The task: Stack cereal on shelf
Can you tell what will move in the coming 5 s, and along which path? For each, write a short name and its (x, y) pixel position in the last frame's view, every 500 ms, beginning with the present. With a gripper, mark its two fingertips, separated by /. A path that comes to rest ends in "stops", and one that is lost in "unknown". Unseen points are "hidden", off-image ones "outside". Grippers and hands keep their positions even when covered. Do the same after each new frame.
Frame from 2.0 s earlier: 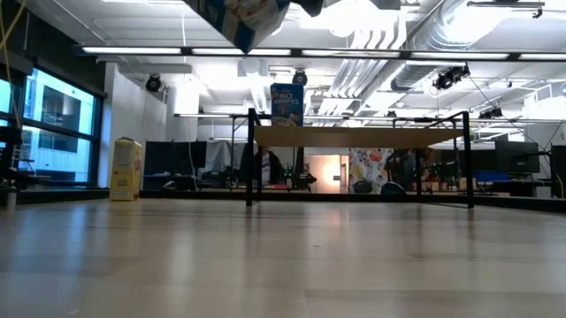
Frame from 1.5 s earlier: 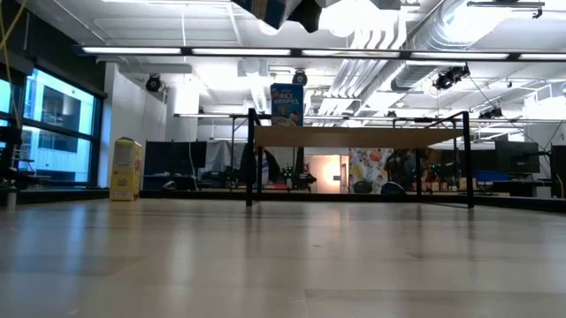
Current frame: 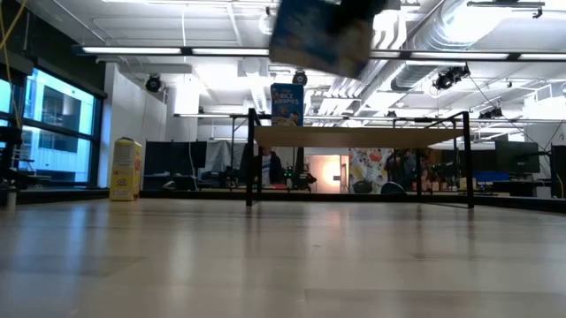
blue Rice Krispies cereal box: (324, 31) (323, 28) (305, 59) (300, 71) (295, 84) (291, 95) (292, 96) (296, 96) stops
robot's right gripper: (332, 41)/(330, 54) (320, 20)/(320, 37) (299, 59)/(305, 69) (287, 92)/(296, 98) (287, 100)/(296, 104) (283, 105)/(294, 109) (282, 115)/(298, 122) (299, 99)/(314, 105) (315, 83)/(328, 90) (326, 87)/(328, 88) (317, 93)/(318, 93)

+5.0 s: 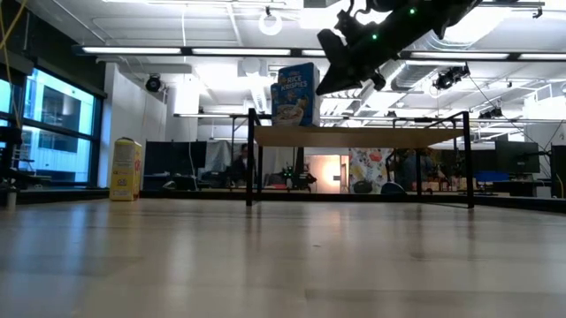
blue Rice Krispies cereal box: (298, 95) (296, 96) (293, 97) (293, 97) (292, 98) (289, 98) (286, 99) stops
robot's right gripper: (317, 93)/(318, 93) (316, 86)/(316, 86) (315, 81)/(315, 81) (316, 101)/(316, 101) (312, 90)/(312, 90) (310, 83)/(310, 83) (305, 93)/(305, 93) (321, 88)/(321, 88) (330, 3)/(330, 3) outside outside

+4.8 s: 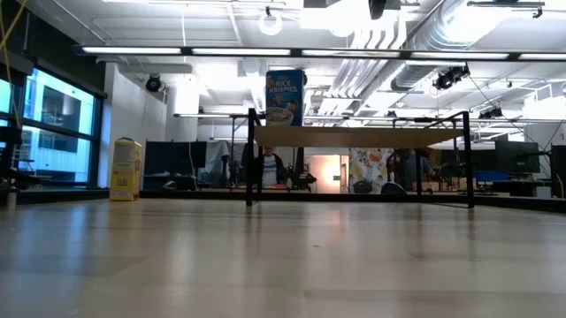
robot's right gripper: outside outside outside outside outside outside (329, 1)/(329, 1) (329, 2)/(329, 2) (330, 4)/(330, 4) (330, 8)/(330, 8) (330, 9)/(330, 9)

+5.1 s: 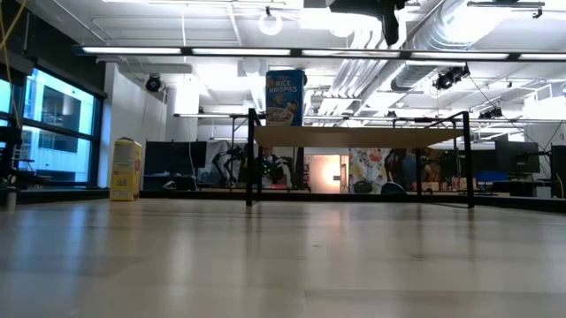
green Apple Jacks cereal box: hidden (109, 42) (147, 34) (186, 25) (200, 19) (209, 14) (210, 16) (217, 21) (302, 58) (350, 69) (340, 49)
robot's left gripper: outside (114, 28)/(115, 5) (172, 14)/outside (187, 3)/outside (187, 3)/outside outside outside outside outside outside outside
robot's right gripper: (330, 8)/(330, 8) outside outside outside outside/(232, 5) outside/(220, 25) outside/(220, 26) (212, 1)/(217, 19) (309, 59)/(309, 71) (330, 36)/(334, 55) (337, 49)/(346, 55)

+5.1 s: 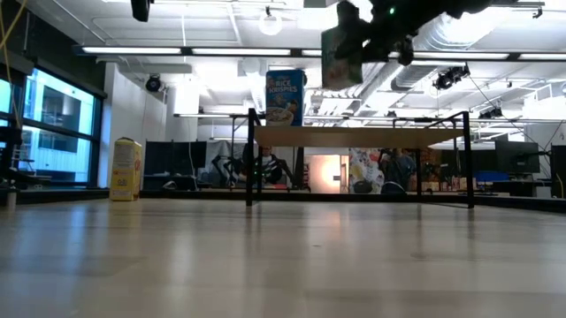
green Apple Jacks cereal box: (341, 57) (332, 91) (328, 102) (325, 104) (324, 104) (329, 104) stops
robot's right gripper: (338, 57)/(348, 62) (330, 95)/(338, 99) (324, 109)/(333, 111) (321, 109)/(331, 113) (322, 104)/(335, 108) (330, 99)/(342, 98) (326, 94)/(338, 94) (320, 82)/(333, 83) (336, 45)/(347, 50) (336, 84)/(337, 85) (329, 102)/(329, 102)

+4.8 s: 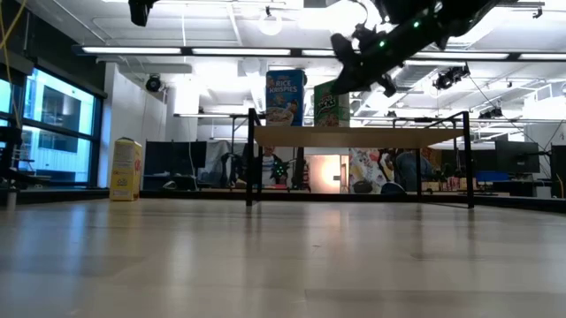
robot's right gripper: (330, 92)/(330, 92) (335, 111)/(335, 111) (342, 114)/(342, 114) (348, 117)/(348, 117) (349, 94)/(349, 94) outside outside outside outside outside outside

